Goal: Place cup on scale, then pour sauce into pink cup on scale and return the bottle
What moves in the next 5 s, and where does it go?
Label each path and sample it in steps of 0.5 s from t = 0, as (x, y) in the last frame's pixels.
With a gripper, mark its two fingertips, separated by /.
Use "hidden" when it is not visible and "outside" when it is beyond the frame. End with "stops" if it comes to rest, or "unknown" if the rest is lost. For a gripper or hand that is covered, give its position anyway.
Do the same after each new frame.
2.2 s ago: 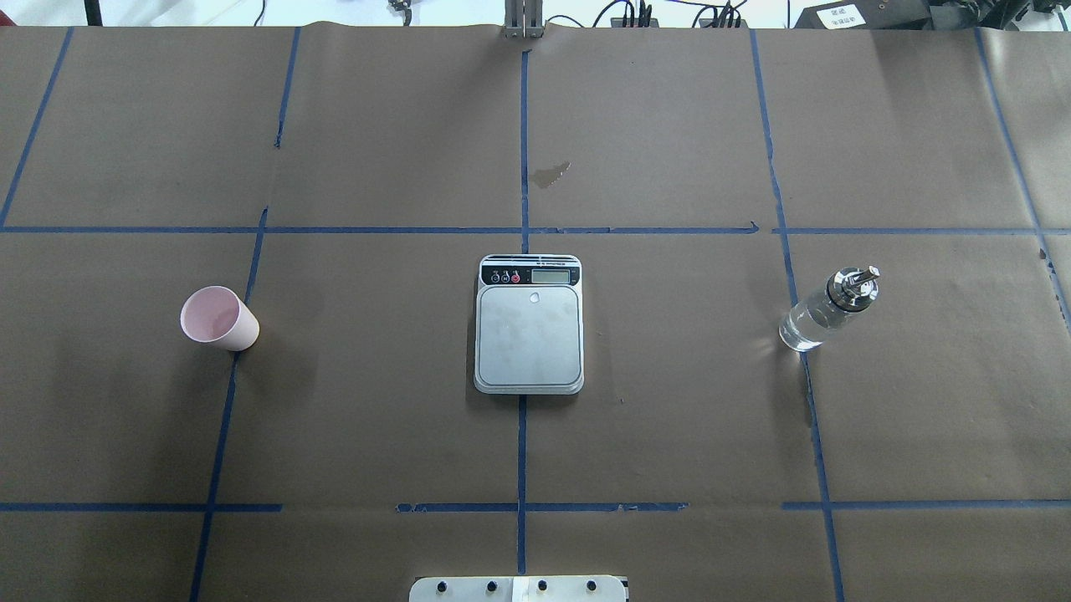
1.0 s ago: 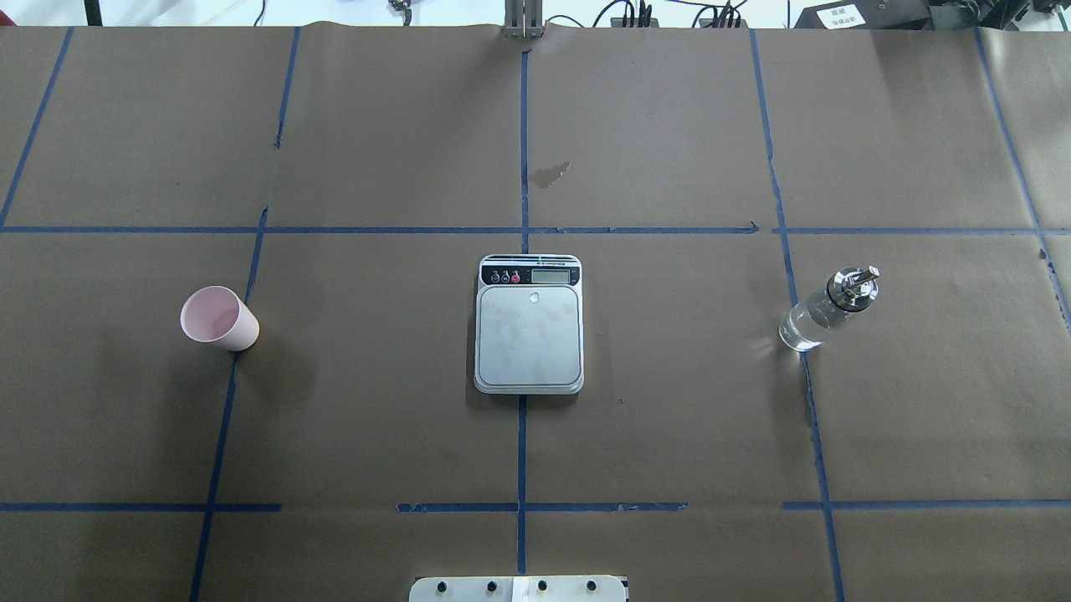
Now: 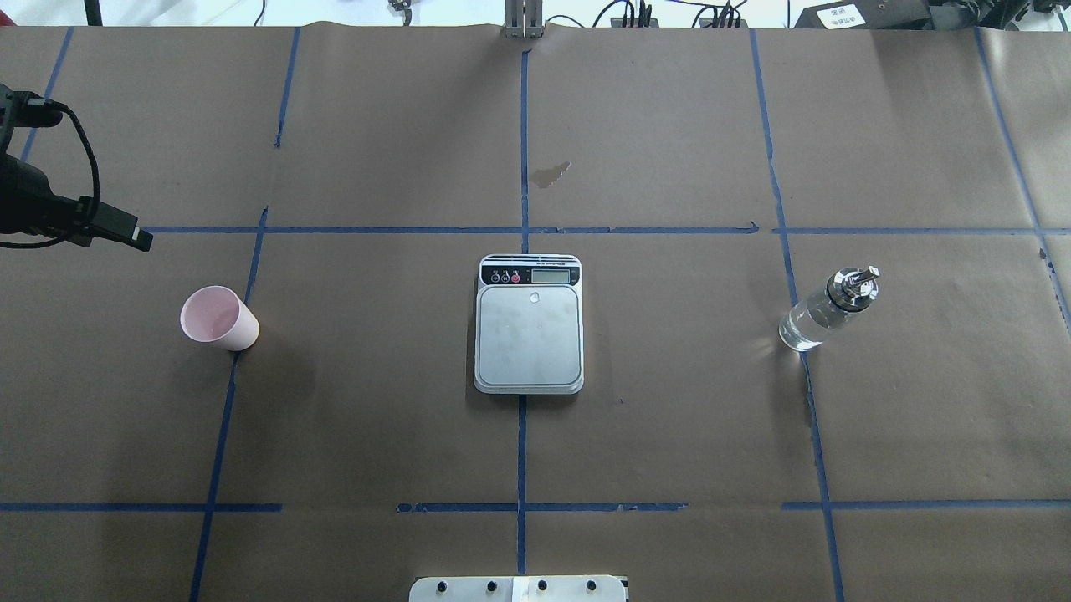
pink cup: (219, 318) (219, 318) (219, 318) (219, 318) (240, 304) (296, 272) (453, 288) (498, 301) (535, 314) stops
robot's left gripper: (93, 239)/(148, 243) (124, 271)/(183, 272) (147, 298)/(207, 299) (166, 316)/(218, 319) (196, 321)/(205, 322) (271, 276)/(273, 276) (427, 292)/(429, 292) (483, 320)/(485, 320) (507, 317)/(509, 316) stops
robot's right gripper: outside outside outside outside outside (1064, 253)/outside (1039, 254)/outside (1030, 258)/outside (1028, 258)/outside (1025, 260)/outside (1011, 268)/(1068, 264)

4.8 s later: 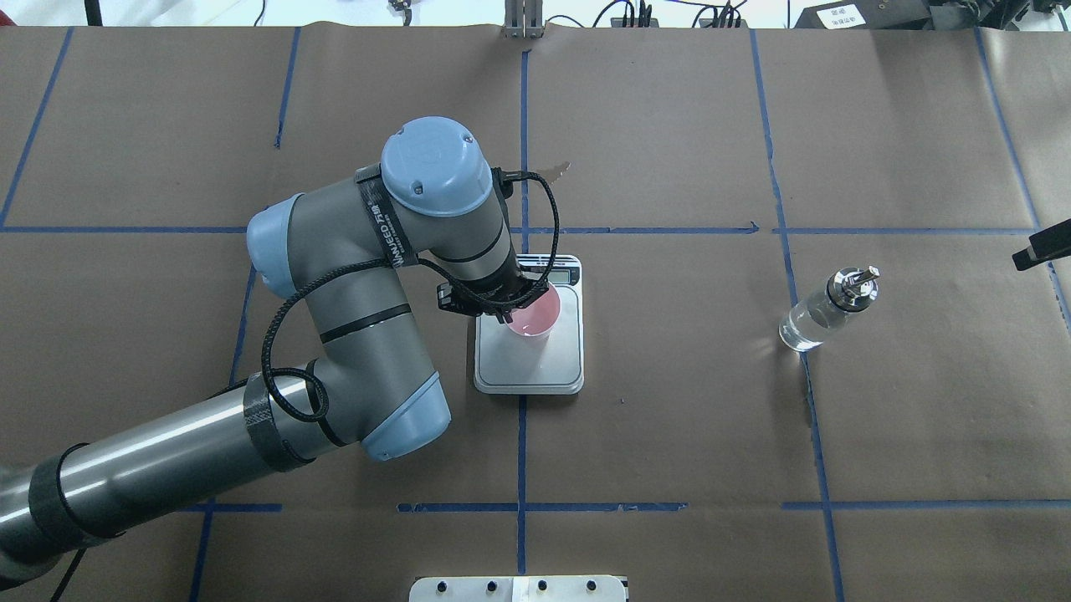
robot's left gripper: (504, 313)/(506, 313) (491, 313)/(536, 306) (484, 303)/(531, 297) (465, 278)/(512, 271) (373, 231)/(419, 232) (288, 188)/(335, 196) (267, 179)/(314, 189) (264, 176)/(312, 185) stops
robot's right gripper: (1018, 264)/outside (987, 273)/(1043, 268) (931, 304)/(995, 296) (886, 364)/(953, 354) (816, 390)/(882, 388) (797, 362)/(866, 361) (794, 334)/(860, 333) (803, 327)/(869, 325) (803, 324)/(869, 321) (800, 324)/(865, 320) (792, 327)/(855, 321)

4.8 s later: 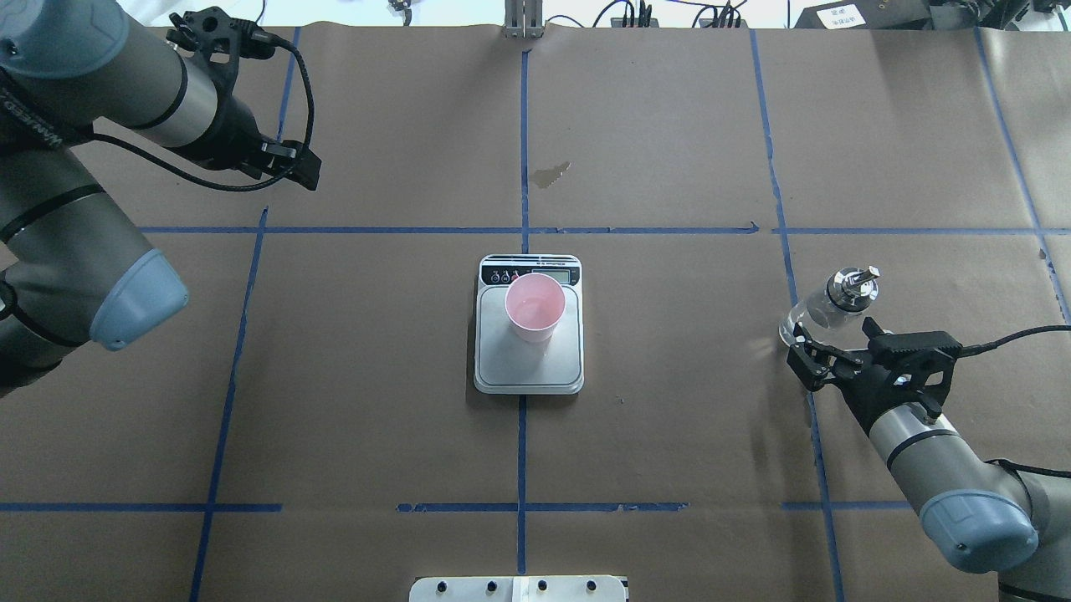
clear glass bottle with metal spout: (827, 309) (827, 309) (827, 309) (827, 309) (828, 303) (821, 299) (807, 290) (768, 277) (711, 260) (667, 253) (654, 261)
robot's left gripper: (262, 170)/(313, 181) (262, 170)/(313, 181) (262, 170)/(313, 181) (262, 170)/(313, 180) (261, 169)/(312, 179) (257, 171)/(309, 181) (258, 171)/(310, 181) (256, 172)/(307, 183) (225, 173)/(277, 186) (161, 156)/(211, 175) (154, 158)/(204, 177)
robot's right gripper: (798, 326)/(862, 321) (787, 329)/(850, 322) (781, 327)/(843, 317) (789, 311)/(852, 301) (786, 299)/(849, 290) (784, 292)/(827, 284) (773, 283)/(818, 268) (738, 277)/(782, 259) (687, 263)/(732, 243) (639, 255)/(681, 231) (640, 264)/(671, 236)

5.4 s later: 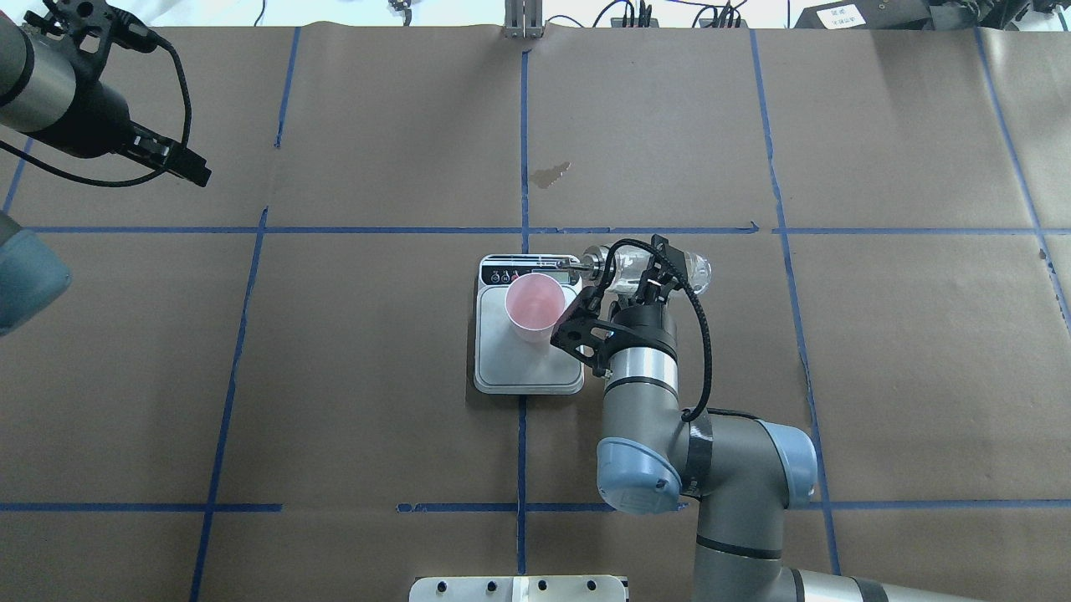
clear glass bottle with metal spout: (644, 269) (645, 267) (646, 263) (648, 251) (658, 238) (669, 235) (669, 252) (668, 270) (664, 286) (692, 299) (760, 303)
robot's right gripper: (634, 269)/(658, 240) (637, 266)/(653, 236) (641, 263)/(650, 233) (645, 250)/(646, 218) (658, 238)/(651, 206) (671, 234)/(660, 202) (674, 234)/(665, 202) (674, 255)/(689, 223) (640, 285)/(677, 261) (667, 290)/(712, 271) (734, 289)/(783, 281)

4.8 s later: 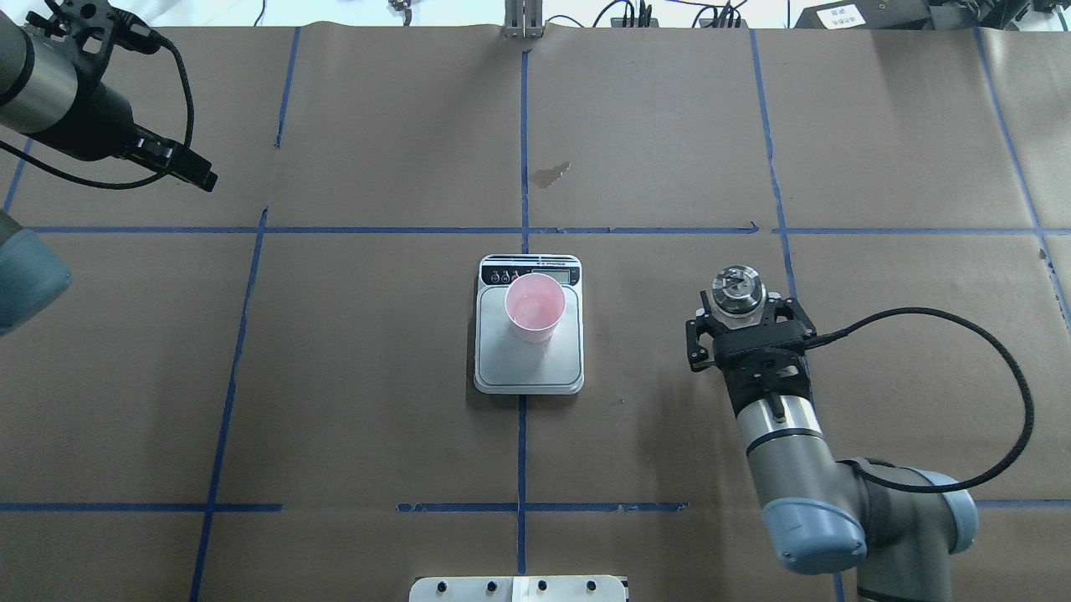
clear glass bottle with metal spout: (736, 306) (793, 300) (798, 302) stops
robot's right gripper: (707, 293)/(755, 282) (762, 288)/(809, 284) (768, 291)/(814, 290) (768, 286)/(814, 286) (768, 289)/(814, 288) (768, 289)/(813, 289) (766, 296)/(826, 299) (763, 288)/(823, 290) (763, 308)/(825, 307) (781, 345)/(844, 340) (837, 376)/(902, 367)

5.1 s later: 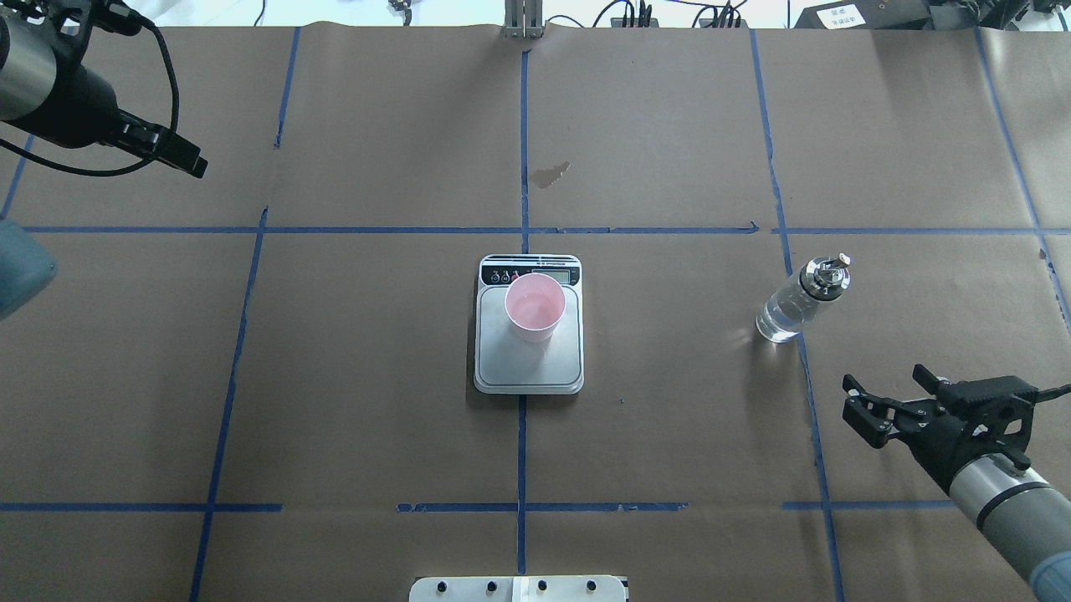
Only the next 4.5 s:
robot's left gripper: (148, 150)/(201, 168) (113, 133)/(163, 155) (35, 119)/(83, 141) outside outside outside outside outside outside outside
robot's right gripper: (847, 377)/(912, 367) (899, 347)/(966, 335) (967, 294)/(1033, 277) (1050, 235)/outside outside outside outside (1067, 212)/outside (1067, 231)/outside (1069, 237)/outside

